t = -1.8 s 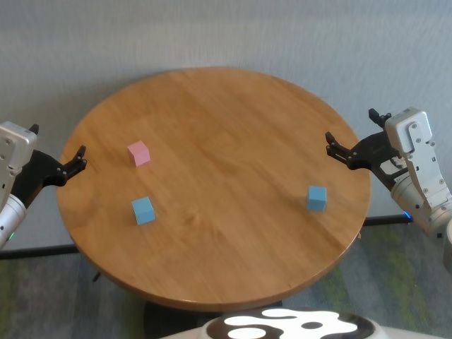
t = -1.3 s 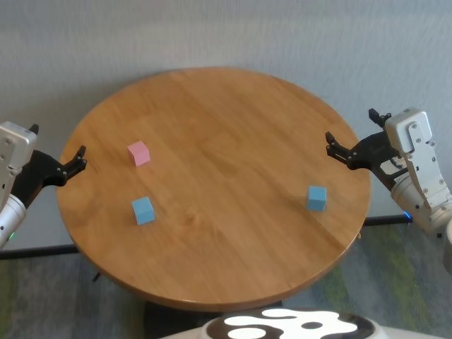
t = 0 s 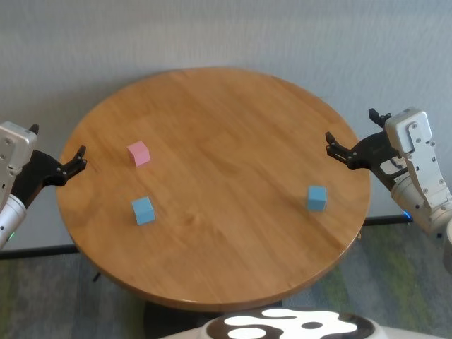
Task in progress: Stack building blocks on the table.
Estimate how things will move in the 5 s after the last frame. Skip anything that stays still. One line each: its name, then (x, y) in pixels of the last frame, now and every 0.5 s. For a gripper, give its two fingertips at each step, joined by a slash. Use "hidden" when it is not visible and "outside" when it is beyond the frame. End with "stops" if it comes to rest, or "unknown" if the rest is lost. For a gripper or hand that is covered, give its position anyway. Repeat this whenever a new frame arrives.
left gripper: (37, 126)/(83, 147) (42, 126)/(88, 148) (81, 154)/(126, 168) (102, 167)/(148, 179) (109, 181)/(156, 190) (114, 188)/(160, 195) (117, 191)/(161, 197) (118, 194)/(160, 199) (119, 195)/(157, 201) stops

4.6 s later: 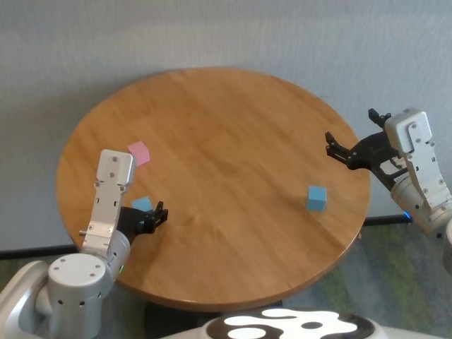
blue cube: (143, 210) (142, 210) (140, 209) (137, 208) (137, 205) (138, 203) (138, 203) (141, 201) (165, 194) (190, 187) (216, 189)
left gripper: (122, 196)/(161, 202) (122, 196)/(159, 203) (122, 197)/(156, 203) (123, 197)/(151, 201) (125, 196)/(148, 200) (126, 196)/(148, 200) (125, 195)/(147, 200) (129, 193)/(150, 200) (154, 186)/(173, 194) (179, 178)/(197, 189) (205, 179)/(222, 192)

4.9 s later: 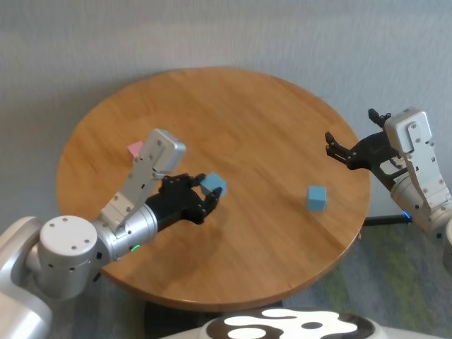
blue cube: (213, 186) (224, 201) (229, 211) (228, 213) stops
left gripper: (203, 176)/(220, 189) (216, 189)/(230, 204) (221, 199)/(234, 214) (221, 199)/(235, 215) (219, 197)/(237, 216) (207, 179)/(235, 205) (167, 138)/(205, 162) (134, 115)/(179, 137) (125, 111)/(171, 133) (129, 113)/(174, 135) (129, 112)/(174, 135)
right gripper: (328, 133)/(371, 110) (328, 133)/(371, 110) (328, 133)/(371, 110) (328, 133)/(371, 110) (328, 133)/(371, 110) (328, 133)/(371, 110) (328, 133)/(371, 110) (328, 133)/(371, 110) (326, 134)/(370, 113) (321, 148)/(367, 135) (307, 178)/(353, 169)

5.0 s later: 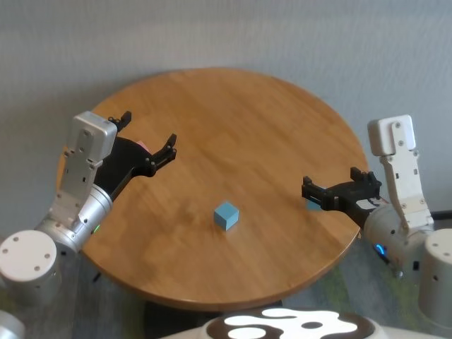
right gripper: (307, 178)/(353, 169) (300, 186)/(347, 179) (302, 187)/(349, 182) (299, 192)/(346, 189) (298, 192)/(343, 191) (297, 192)/(341, 191) (296, 193)/(339, 192) (296, 194)/(339, 194) (299, 194)/(337, 194) (306, 194)/(331, 194) (308, 194)/(330, 194)

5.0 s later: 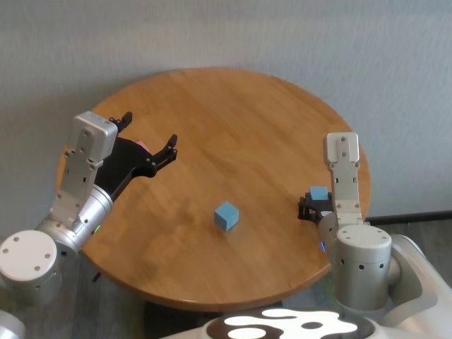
blue cube: (319, 198) (316, 198) (274, 194) (254, 198) (238, 202) (237, 204) (235, 207) (232, 206) (228, 203) (224, 201) (224, 202)
right gripper: (308, 194)/(330, 194) (306, 194)/(328, 194) (265, 193)/(285, 186) (246, 198)/(266, 190) (230, 203)/(250, 193) (228, 206)/(247, 196) (226, 208)/(245, 198) (223, 208)/(241, 196) (218, 206)/(236, 193) (214, 204)/(232, 191) (215, 205)/(232, 191)

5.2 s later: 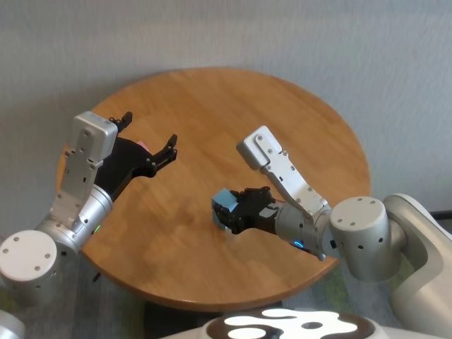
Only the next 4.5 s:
right gripper: (215, 206)/(232, 191) (215, 205)/(232, 191) (213, 206)/(234, 190) (208, 209)/(239, 185) (212, 200)/(248, 173) (227, 173)/(265, 148) (242, 146)/(282, 122) (250, 134)/(288, 110) (247, 137)/(284, 111) (246, 128)/(284, 105)

